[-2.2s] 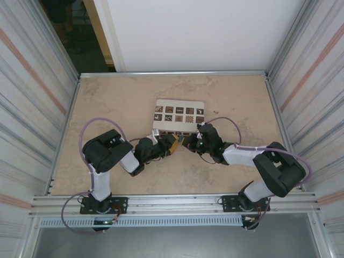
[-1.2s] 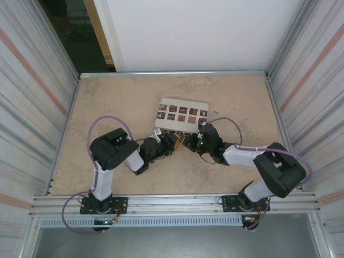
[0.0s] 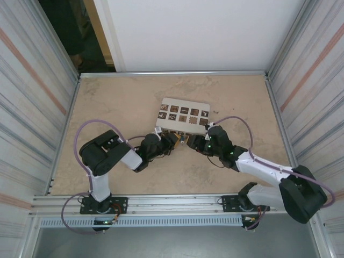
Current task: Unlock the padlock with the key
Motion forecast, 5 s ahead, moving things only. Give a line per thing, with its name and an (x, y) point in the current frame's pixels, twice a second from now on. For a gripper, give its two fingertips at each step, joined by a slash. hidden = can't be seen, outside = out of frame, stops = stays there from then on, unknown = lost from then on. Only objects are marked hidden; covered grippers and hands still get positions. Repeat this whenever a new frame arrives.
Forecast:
robot's right gripper: (187, 140)/(193, 143) (192, 142)/(206, 135) (192, 154)/(202, 137) (190, 154)/(196, 137) (186, 152)/(189, 141) (183, 147)/(185, 140) (180, 144)/(182, 139) (182, 142)/(183, 139) (182, 141)/(182, 140) stops

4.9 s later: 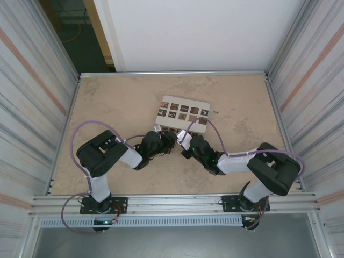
white box with picture tiles: (183, 117) (182, 116) (180, 119) (181, 121) (181, 123) (182, 124) (181, 122) stops
small blue padlock: hidden (180, 137) (181, 139) (182, 141) (182, 143) (181, 144) (182, 142) (183, 141) stops
robot's left gripper: (180, 137)/(180, 136) (178, 136)/(178, 135) (177, 140)/(179, 136) (165, 132)/(170, 129) (138, 120)/(149, 117) (148, 120)/(158, 118) (156, 122)/(165, 120) (157, 128)/(166, 127) stops
robot's right gripper: (181, 139)/(181, 139) (180, 138)/(180, 138) (182, 142)/(182, 142) (185, 146)/(186, 146) (186, 149)/(187, 149) (187, 149)/(190, 148) (188, 144)/(194, 142) (191, 141)/(197, 139) (186, 146)/(192, 144) (183, 141)/(187, 140) (183, 141)/(184, 140)

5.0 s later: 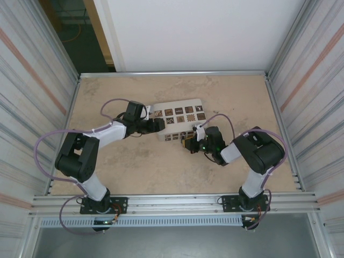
small blue padlock: (183, 139) (187, 138) hidden (188, 136) (188, 136) (189, 136) (190, 135) (191, 134) (193, 133) (195, 133) (197, 134)
small silver key: (183, 145) hidden hidden hidden hidden hidden (191, 141) (192, 140) (193, 140) hidden hidden
robot's left gripper: (156, 128)/(165, 126) (156, 132)/(165, 130) (158, 136)/(168, 134) (158, 136)/(167, 133) (156, 136)/(166, 134) (157, 136)/(166, 134) (151, 132)/(161, 130) (152, 108)/(161, 107) (160, 111)/(168, 111) (155, 115)/(165, 116) (157, 111)/(168, 113)
robot's right gripper: (183, 141)/(184, 140) (187, 139)/(188, 139) (192, 137)/(194, 137) (187, 149)/(200, 145) (196, 140)/(206, 139) (193, 142)/(197, 141) (191, 137)/(195, 137) (191, 136)/(192, 136) (194, 135)/(195, 135) stops

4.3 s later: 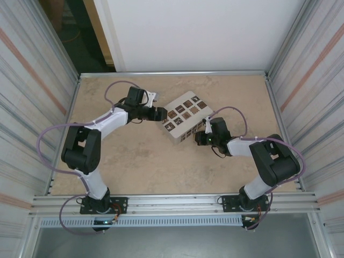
white box with picture tiles: (187, 117) (186, 118) (185, 119) (184, 120) (183, 119) (182, 119) (182, 118) (178, 118) (174, 119) stops
small blue padlock: (195, 133) (196, 133) (197, 134) (199, 134) (200, 129) (201, 126) (202, 121) (206, 121) (206, 131) (199, 147) (192, 161)
small silver key: hidden hidden hidden hidden hidden hidden hidden hidden (207, 138) (200, 155) (193, 169)
robot's left gripper: (158, 115)/(167, 115) (155, 107)/(166, 108) (159, 112)/(170, 115) (158, 116)/(169, 120) (159, 116)/(170, 121) (159, 116)/(170, 121) (159, 116)/(170, 122) (153, 116)/(164, 120) (147, 115)/(159, 118) (141, 103)/(153, 106) (131, 118)/(144, 121)
robot's right gripper: (195, 135)/(196, 135) (196, 136)/(196, 136) (197, 137)/(198, 137) (200, 135)/(200, 135) (201, 130)/(202, 131) (201, 128)/(202, 128) (202, 122)/(202, 122) (208, 122)/(209, 122) (209, 131)/(210, 132) (198, 154)/(199, 154) (193, 164)/(194, 164)

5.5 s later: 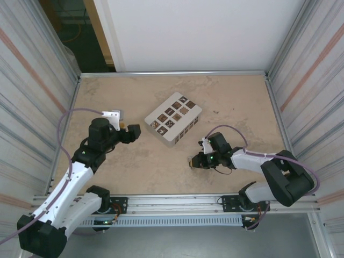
robot's left gripper: (125, 124)/(139, 126) (124, 124)/(138, 125) (113, 126)/(131, 126) (104, 129)/(123, 127) (93, 132)/(112, 127) (90, 131)/(109, 125) (89, 129)/(109, 123) (91, 128)/(110, 123) (93, 128)/(112, 124) (94, 127)/(113, 123) (97, 125)/(116, 123)
robot's right gripper: (191, 164)/(193, 164) (194, 163)/(199, 163) (202, 149)/(211, 150) (214, 132)/(230, 134) (230, 124)/(248, 129) (234, 130)/(251, 135) (233, 125)/(251, 129) (233, 122)/(251, 126) (233, 119)/(251, 122) (230, 116)/(247, 118) (230, 117)/(247, 119)

